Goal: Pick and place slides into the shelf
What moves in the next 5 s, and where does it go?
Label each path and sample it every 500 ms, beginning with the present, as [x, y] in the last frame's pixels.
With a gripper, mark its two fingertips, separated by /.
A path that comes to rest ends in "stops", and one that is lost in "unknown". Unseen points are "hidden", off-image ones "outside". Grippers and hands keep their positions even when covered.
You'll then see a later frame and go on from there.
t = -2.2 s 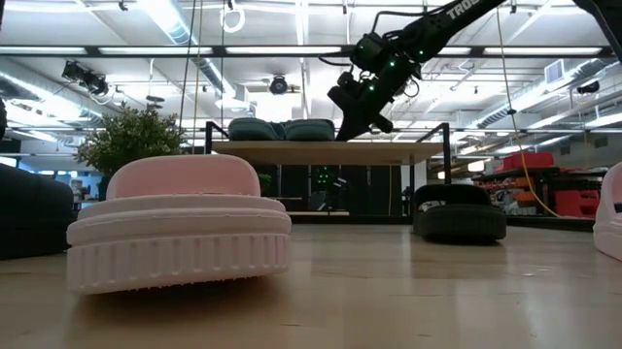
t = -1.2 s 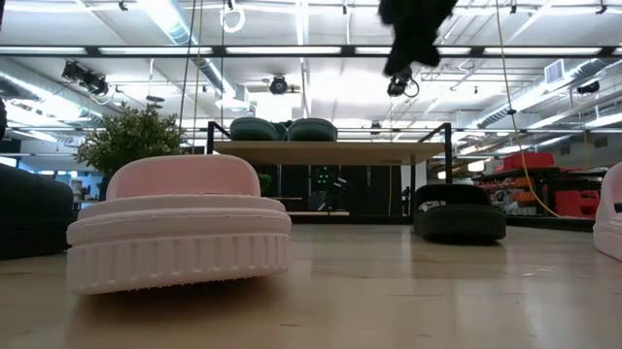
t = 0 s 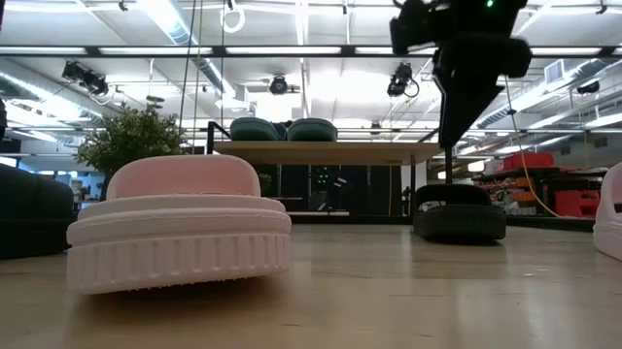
robot's right gripper: [445, 150]/[443, 144] [436, 145]/[439, 140] [433, 119]/[438, 118] [432, 117]/[436, 114] [434, 117]/[436, 114] [459, 117]/[454, 112] [467, 87]/[462, 85] [455, 57]/[453, 56] [456, 52]/[453, 51] [455, 51]/[451, 50] [452, 48]/[449, 48]

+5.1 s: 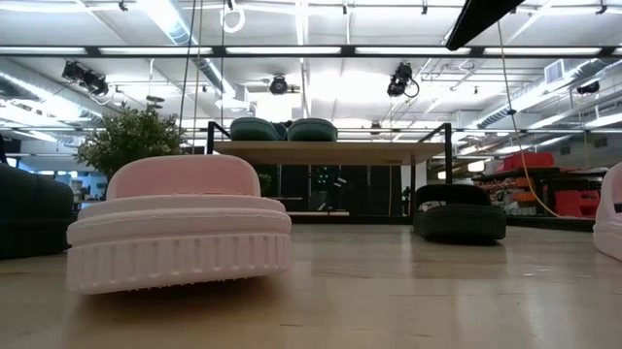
robot's left gripper: outside outside outside outside [138, 42]/[132, 36] [149, 29]/[143, 21] [157, 19]/[154, 14] [148, 47]/[140, 39] [70, 91]/[43, 79] outside outside

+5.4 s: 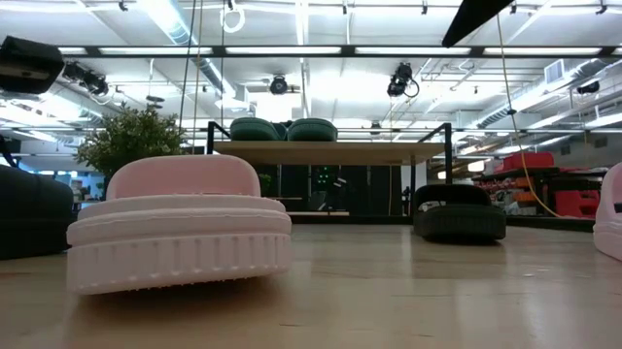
black slide sandal: [8, 208] [8, 208] [9, 208] [13, 208] [23, 206] [38, 202] [42, 201] [60, 179] [126, 84] [211, 54] [256, 48]
pink slide sandal: [180, 225] [180, 225] [179, 225] [175, 225] [157, 224] [134, 223] stops
robot's left gripper: outside outside outside outside outside [59, 154]/[34, 166] [96, 188]/[80, 203] [105, 165]/[102, 168] [176, 63]/[176, 64] [220, 33]/[221, 34] [243, 56]/[243, 57]

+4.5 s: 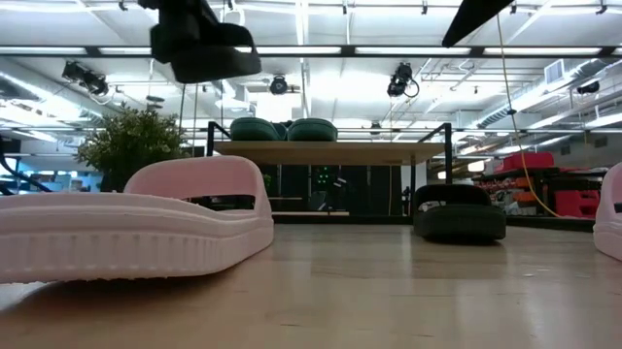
black slide sandal: [211, 54] [256, 48] [327, 47] [355, 77] [375, 106] [368, 127] [361, 132] [353, 133] [348, 132] stops
wooden shelf with black frame: [328, 170] [328, 170] [328, 170] [328, 170] [328, 170] [327, 170] [323, 170] [315, 170] [310, 170] stops
green slide sandal: [257, 130] [257, 130] [257, 130] [257, 130] [257, 130] [255, 130] [252, 130] [244, 130] [239, 130] stops
green slide sandal: [312, 130] [312, 130] [312, 130] [312, 130] [312, 130] [310, 131] [307, 131] [298, 131] [294, 131] stops
robot's left gripper: [220, 33]/[221, 34] [243, 56]/[243, 57] [322, 31]/[322, 31] [369, 42]/[370, 43] [378, 95]/[379, 95] [359, 124]/[359, 125] [354, 125]/[355, 125] [343, 127]/[343, 127] [340, 126]/[341, 128] [333, 122]/[334, 126] [330, 113]/[331, 126]
robot's right gripper: [446, 45]/[445, 45] [449, 47]/[443, 44] [443, 42]/[443, 44] [433, 5]/[439, 15] outside stops

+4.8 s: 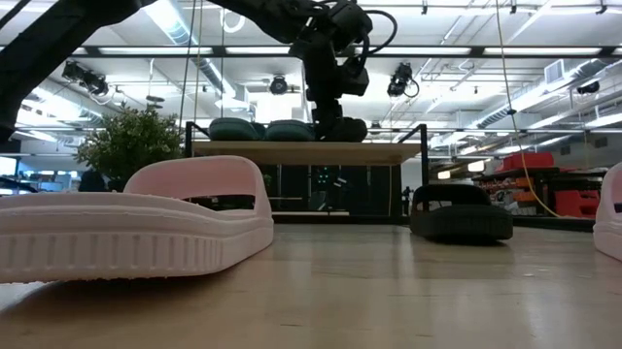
robot's left gripper: [329, 115]/[330, 125] [335, 109]/[338, 124] [344, 88]/[344, 106] outside/[320, 0] outside outside outside outside outside stops
robot's right gripper: outside outside outside outside [440, 4]/[448, 15] [396, 81]/[404, 86] [396, 111]/[406, 114] [382, 122]/[388, 124] [379, 135]/[380, 135] [370, 141]/[370, 141] [362, 145]/[362, 145]

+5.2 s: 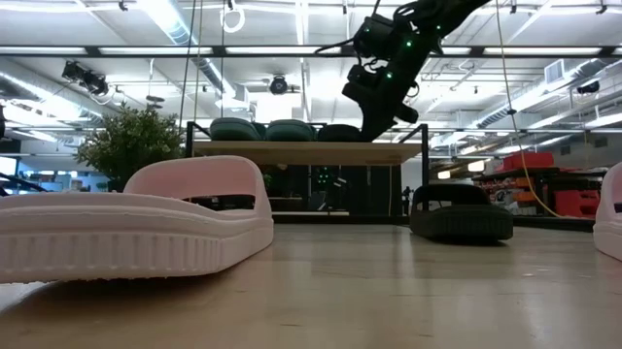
black slide sandal: [337, 133] [335, 133] [335, 133] [335, 133] [333, 133] [327, 133] stops
wooden shelf with black frame: [306, 170] [307, 170] [307, 170] [307, 170] [304, 170] [297, 170] stops
green slide sandal: [236, 130] [236, 130] [236, 130] [236, 130] [234, 130] [228, 130] stops
green slide sandal: [290, 131] [287, 131] [287, 131] [287, 131] [285, 131] [279, 131] stops
robot's right gripper: [360, 144]/[360, 144] [365, 145]/[365, 145] [369, 144]/[369, 144] [365, 144]/[365, 144] [361, 152]/[361, 152] [348, 149]/[348, 149] [351, 152]/[351, 152] [349, 103]/[350, 104] outside outside/[397, 6] [418, 121]/[407, 124]

